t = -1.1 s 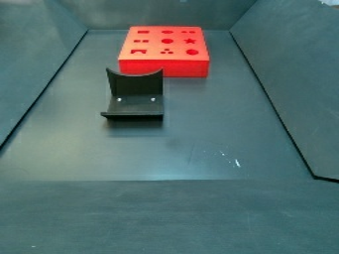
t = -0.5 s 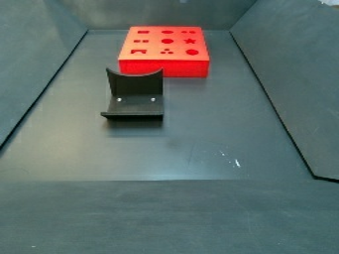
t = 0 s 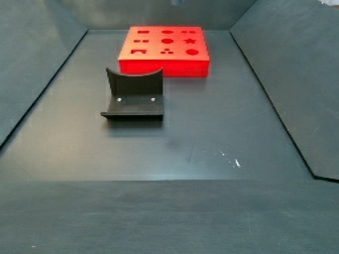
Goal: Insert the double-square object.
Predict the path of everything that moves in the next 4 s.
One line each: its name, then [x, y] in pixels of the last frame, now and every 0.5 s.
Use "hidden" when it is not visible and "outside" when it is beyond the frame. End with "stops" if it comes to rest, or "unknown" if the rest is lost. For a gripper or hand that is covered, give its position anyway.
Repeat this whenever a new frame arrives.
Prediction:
blue-gray double-square peg: [178, 2] [176, 3] [176, 5] [176, 7] [169, 8] [163, 10] [156, 13] [149, 15] [142, 18]

